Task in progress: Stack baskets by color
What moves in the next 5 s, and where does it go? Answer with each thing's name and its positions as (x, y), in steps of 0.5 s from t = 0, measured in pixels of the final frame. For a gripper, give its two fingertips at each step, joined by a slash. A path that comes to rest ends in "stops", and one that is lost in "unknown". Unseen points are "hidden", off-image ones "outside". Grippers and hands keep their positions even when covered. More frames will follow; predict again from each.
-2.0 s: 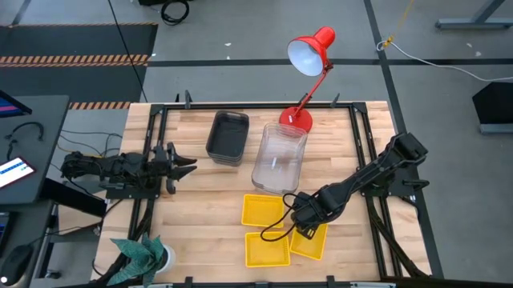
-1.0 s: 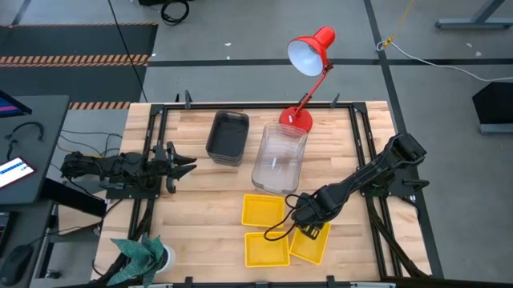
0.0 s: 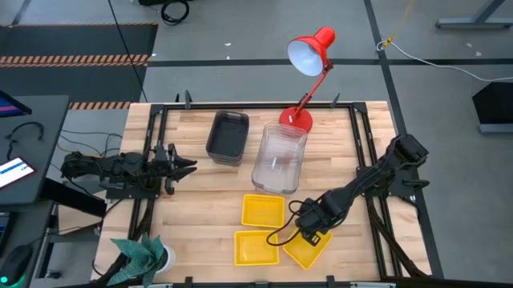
yellow basket: (308, 246) (301, 241) (306, 237) (308, 238) (309, 239) (308, 242) (297, 240) (283, 231) (276, 226) stops
robot's left gripper: (197, 163)/(197, 168) (197, 163)/(197, 168) (197, 163)/(197, 168) (197, 163)/(197, 168) (197, 163)/(197, 168) (197, 163)/(197, 168) (197, 171)/(196, 177) (198, 192)/(198, 193) (205, 211)/(204, 212) (223, 206)/(223, 210) (236, 205)/(236, 208)
robot's right gripper: (321, 229)/(322, 229) (318, 230)/(319, 230) (325, 230)/(326, 229) (326, 232)/(332, 229) (322, 233)/(327, 231) (323, 234)/(324, 234) (312, 233)/(312, 233) (297, 223)/(297, 223) (287, 216)/(287, 216) (282, 213)/(282, 213) (285, 210)/(285, 210)

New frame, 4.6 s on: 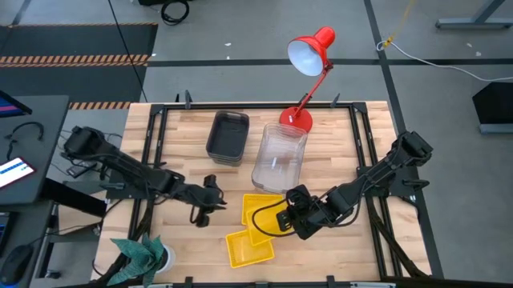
yellow basket: (271, 223) (277, 224) (283, 225) (288, 223) (293, 220) (293, 219) (293, 219) (291, 217) (290, 213) (290, 214) (289, 218)
yellow basket: (263, 210) (269, 211) (276, 212) (284, 213) (291, 214) (291, 214) (292, 215) (290, 215) (290, 212) (290, 214) (289, 218)
robot's left gripper: (227, 205)/(226, 209) (238, 206)/(238, 209) (254, 210)/(253, 213) (268, 213)/(268, 216) (267, 211)/(267, 213) (262, 211)/(262, 212) (260, 212)/(260, 213) (260, 215)/(260, 215) stops
robot's right gripper: (282, 213)/(282, 213) (286, 210)/(286, 210) (295, 214)/(295, 214) (310, 212)/(310, 212) (309, 214)/(309, 214) (312, 214)/(312, 214) (313, 217)/(313, 217) (309, 218)/(310, 218) (310, 211)/(310, 211) (308, 213)/(309, 213) (311, 218)/(312, 217)

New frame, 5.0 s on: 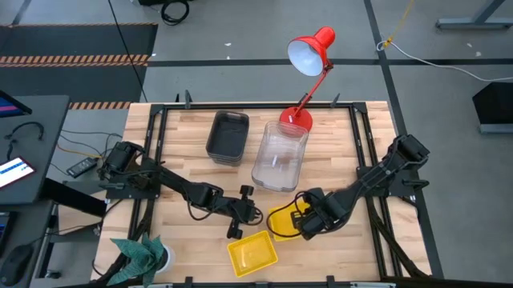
yellow basket: (252, 254) (252, 254) (252, 254) (252, 254) (252, 254) (252, 254) (252, 253) (254, 246) (277, 226) (283, 224) (285, 223)
robot's left gripper: (260, 215)/(259, 217) (257, 215)/(256, 218) (247, 229)/(245, 235) (240, 238)/(234, 250) (237, 266)/(228, 272) (244, 261)/(236, 266) (238, 259)/(235, 260) (230, 256)/(230, 256) (263, 233)/(263, 233) (271, 227)/(271, 227) (272, 223)/(272, 224)
robot's right gripper: (311, 218)/(312, 217) (308, 216)/(314, 214) (303, 211)/(308, 208) (303, 209)/(308, 206) (301, 213)/(306, 209) (302, 217)/(307, 213) (302, 218)/(307, 213) (315, 213)/(320, 209) (326, 210)/(331, 206) (325, 214)/(330, 211) (323, 216)/(328, 212)

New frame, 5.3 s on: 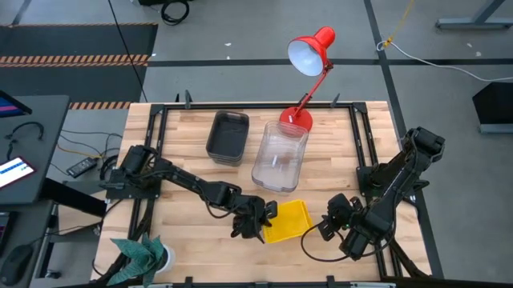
robot's left gripper: (270, 226)/(270, 226) (271, 226)/(269, 227) (273, 224)/(267, 228) (268, 219)/(264, 224) (254, 207)/(253, 210) (235, 189)/(235, 192) (222, 175)/(222, 178) (211, 170)/(211, 171) (206, 167)/(206, 167) (199, 165)/(199, 165) (197, 170)/(197, 170)
robot's right gripper: (323, 216)/(328, 213) (322, 217)/(327, 213) (322, 218)/(327, 214) (325, 212)/(329, 209) (321, 192)/(322, 191) (319, 181)/(319, 181) (312, 173)/(312, 172) (322, 155)/(322, 155) (329, 153)/(330, 153) (336, 147)/(336, 147) (330, 149)/(330, 149)

